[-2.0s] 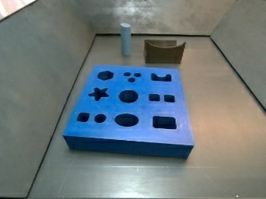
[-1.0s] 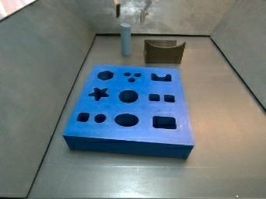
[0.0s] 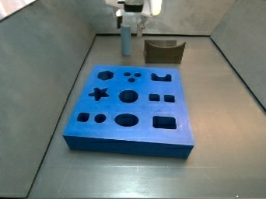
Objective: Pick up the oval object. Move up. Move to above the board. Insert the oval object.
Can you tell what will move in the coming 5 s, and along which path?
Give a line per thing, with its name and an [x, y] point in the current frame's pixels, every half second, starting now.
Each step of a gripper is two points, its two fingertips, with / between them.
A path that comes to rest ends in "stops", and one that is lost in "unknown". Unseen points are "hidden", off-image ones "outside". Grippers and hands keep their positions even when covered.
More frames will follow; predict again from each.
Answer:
light blue oval peg: [126, 39] [126, 39] [126, 39] [127, 39] [127, 38] [127, 30] [127, 17] [129, 0] [130, 0] [130, 0] hidden
gripper: [139, 36]/[121, 29] [137, 40]/[121, 32] [133, 39]/[125, 34] [132, 38]/[126, 34] [134, 37]/[128, 34] [133, 31]/[126, 27] [134, 15]/[127, 13] outside outside outside outside

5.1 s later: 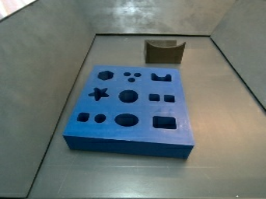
light blue oval peg: hidden hidden [126, 15] [124, 49] [123, 68] [120, 79] [121, 89] [124, 95] [125, 97] [124, 100] [123, 102]
gripper: outside outside [141, 4]/[114, 3] [139, 44]/[114, 45] [137, 64]/[114, 66] [133, 72]/[111, 74] [131, 83]/[109, 84] [141, 86]/[119, 87] [137, 91]/[115, 91] [137, 94]/[116, 94] [134, 97]/[113, 97]

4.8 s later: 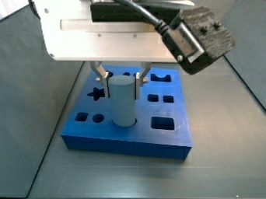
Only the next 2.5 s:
light blue oval peg: [123, 102] [122, 103] [122, 104] [122, 106] [123, 110] [130, 112]
blue board with shaped holes: [130, 110] [129, 108] [129, 107] [129, 107] [130, 110] [134, 107]
gripper: [135, 96]/[114, 96] [134, 97]/[113, 98] [134, 99]/[114, 100] [133, 100]/[114, 101] [133, 105]/[112, 106] [143, 107]/[124, 108]

